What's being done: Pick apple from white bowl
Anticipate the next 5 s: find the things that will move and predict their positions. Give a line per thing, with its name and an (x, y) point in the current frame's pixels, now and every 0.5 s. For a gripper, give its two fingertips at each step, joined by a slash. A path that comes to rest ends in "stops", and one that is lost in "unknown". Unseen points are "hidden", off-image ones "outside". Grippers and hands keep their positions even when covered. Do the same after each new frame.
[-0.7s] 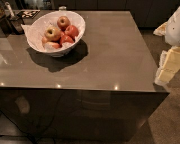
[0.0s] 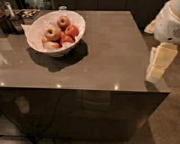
robot gripper with yellow fingers: (151, 80)/(145, 31) (135, 74)/(131, 28) (120, 68)/(117, 24) (111, 62)/(109, 20) (102, 56)/(102, 15) (90, 48)/(91, 9) (82, 44)/(84, 5) (77, 37)/(78, 3) (72, 31)/(73, 1) (66, 27)/(67, 0) (60, 28)/(61, 0)

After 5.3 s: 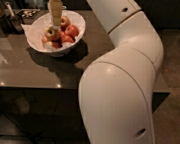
yellow-red apple: (53, 34) (53, 34) (53, 34) (53, 34) (53, 34) (53, 34) (53, 34) (52, 34) (52, 34) (51, 30) (50, 21)
robot gripper with yellow fingers: (57, 28)/(57, 1) (53, 33)/(53, 5) (53, 38)/(53, 10) (54, 41)/(55, 14) (56, 45)/(56, 17) (56, 45)/(57, 19) (55, 45)/(57, 21) (55, 44)/(56, 24) (55, 43)/(56, 27) (54, 39)/(55, 24) (52, 31)/(54, 16)

